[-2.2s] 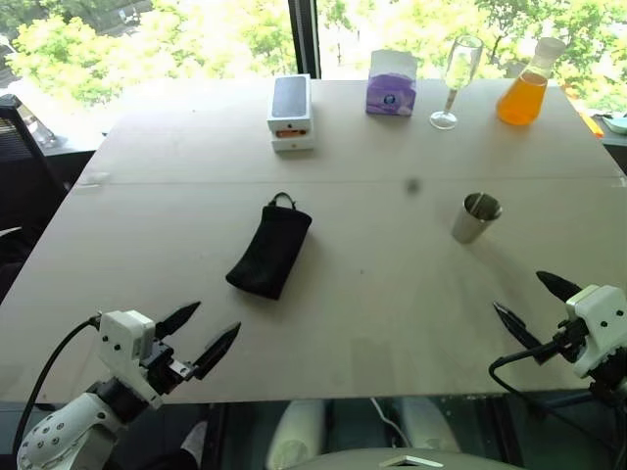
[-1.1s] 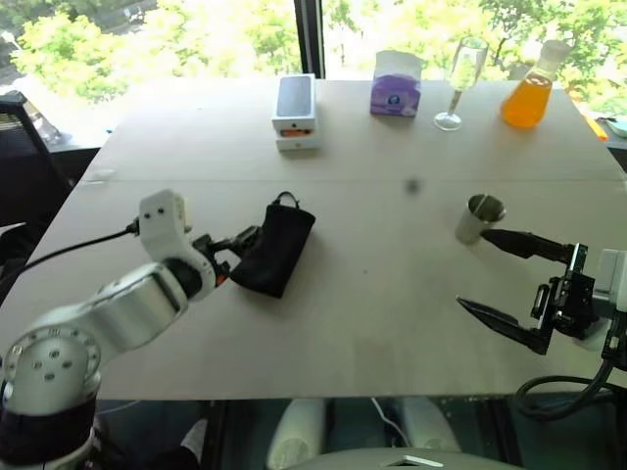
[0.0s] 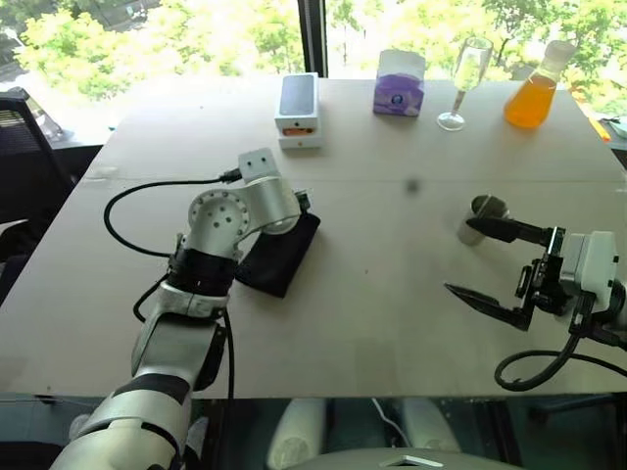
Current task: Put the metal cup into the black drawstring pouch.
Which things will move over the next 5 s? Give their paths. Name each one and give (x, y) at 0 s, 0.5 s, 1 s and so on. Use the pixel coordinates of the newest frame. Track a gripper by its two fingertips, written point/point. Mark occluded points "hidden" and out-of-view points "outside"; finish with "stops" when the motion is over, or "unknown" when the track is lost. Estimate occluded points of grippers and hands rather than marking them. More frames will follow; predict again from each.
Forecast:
black drawstring pouch: (278, 251) (280, 252) (284, 255) (288, 257) (285, 255) (304, 190) (312, 184) (316, 195) stops
left gripper: (285, 213)/(300, 219) (287, 218)/(301, 224) (289, 222)/(308, 228) (290, 224)/(313, 230) (296, 229)/(304, 233) (319, 182)/(322, 188) (317, 180)/(321, 184) (310, 189)/(316, 192) (312, 187)/(322, 193) (303, 182)/(331, 197) (301, 185)/(335, 201)
right gripper: (465, 221)/(444, 284) (462, 208)/(438, 271) (460, 213)/(438, 276) (460, 222)/(439, 284) (465, 224)/(442, 286) (461, 222)/(440, 284) (463, 231)/(437, 289) (466, 241)/(436, 296) (468, 244)/(439, 300) stops

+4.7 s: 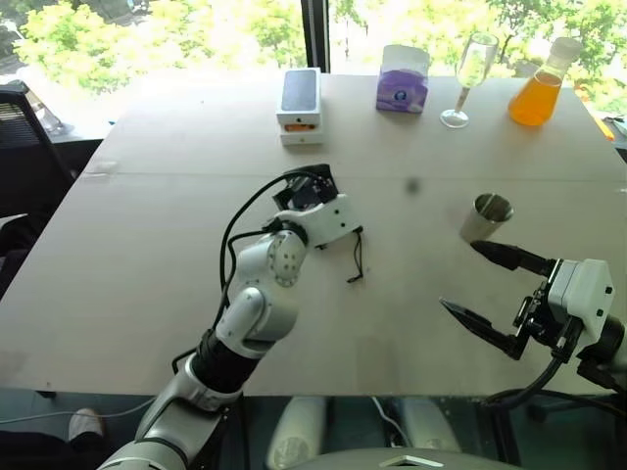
black drawstring pouch: (317, 195) (317, 195) (317, 194) (325, 195) (360, 204) (371, 210) (373, 212) (374, 205) (369, 206) (358, 191) (353, 175)
metal cup: (483, 218) (483, 218) (483, 218) (483, 218) (483, 218) (480, 218) (471, 214) (438, 208) (420, 215) (400, 204) (386, 193)
left gripper: (299, 179)/(334, 197) (302, 189)/(335, 203) (308, 194)/(331, 204) (326, 200)/(333, 205) (369, 214)/(371, 219) (381, 224)/(382, 229) (383, 226)/(384, 231) (386, 213)/(387, 218) (394, 210)/(396, 214) (394, 187)/(395, 192) (397, 174)/(398, 178)
right gripper: (470, 243)/(440, 300) (471, 244)/(442, 301) (470, 240)/(440, 297) (469, 230)/(440, 285) (481, 210)/(460, 255) (478, 207)/(461, 239) (464, 211)/(457, 224) (434, 206)/(432, 213) (412, 205)/(410, 212) (392, 196)/(389, 203) (376, 195)/(373, 201)

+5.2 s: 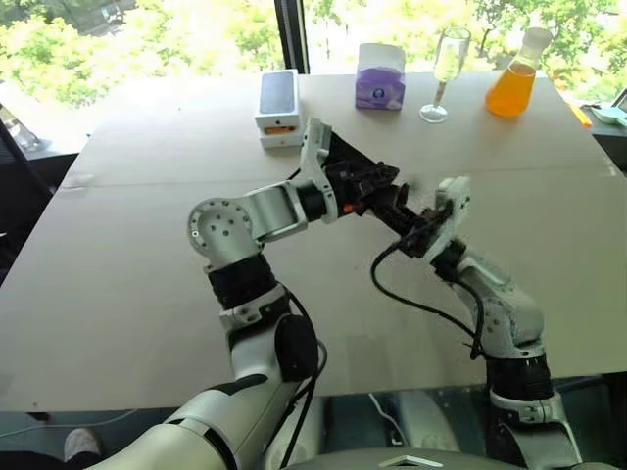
black drawstring pouch: (351, 169) (340, 171) (336, 176) (329, 179) (326, 191) (334, 207) (336, 215) (337, 223) (337, 228) (335, 220) (346, 210)
metal cup: (381, 190) (368, 183) (360, 184) (348, 186) (340, 185) hidden hidden hidden hidden hidden hidden
left gripper: (398, 169)/(399, 173) (385, 184)/(386, 188) (387, 187)/(387, 191) (383, 190)/(384, 194) (376, 204)/(377, 209) (381, 191)/(382, 195) (370, 187)/(371, 191) (370, 197)/(371, 201) (367, 207)/(368, 211) (349, 212)/(350, 216) (345, 200)/(346, 205)
right gripper: (371, 194)/(367, 201) (370, 196)/(360, 205) (362, 199)/(356, 208) (355, 203)/(349, 212) (349, 208)/(346, 215) (335, 213)/(333, 222) (329, 219)/(327, 227) (327, 228)/(325, 236) (325, 233)/(323, 241) (331, 214)/(327, 226) (366, 207)/(347, 246)

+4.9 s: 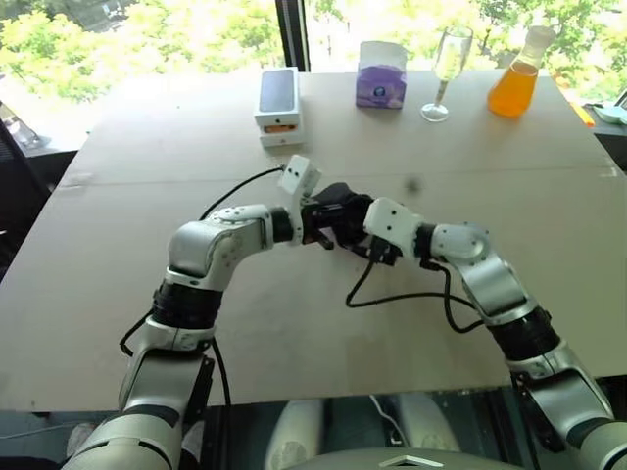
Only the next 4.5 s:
black drawstring pouch: (346, 214) (341, 205) (336, 201) (326, 197) (359, 203) (394, 198) (389, 195) (385, 196) (386, 206) (388, 211)
left gripper: (349, 206)/(350, 211) (336, 195)/(337, 200) (327, 191)/(328, 196) (318, 187)/(319, 192) (344, 199)/(346, 206) (400, 145)/(409, 161) (404, 140)/(409, 150) (402, 147)/(404, 153) (393, 182)/(395, 187) (391, 200)/(392, 205)
right gripper: (357, 207)/(341, 240) (369, 205)/(352, 236) (368, 203)/(355, 220) (368, 195)/(365, 201) (414, 154)/(412, 159) (412, 117)/(411, 122) (406, 113)/(405, 118) (411, 117)/(409, 122) (453, 149)/(451, 154) (464, 187)/(463, 191)

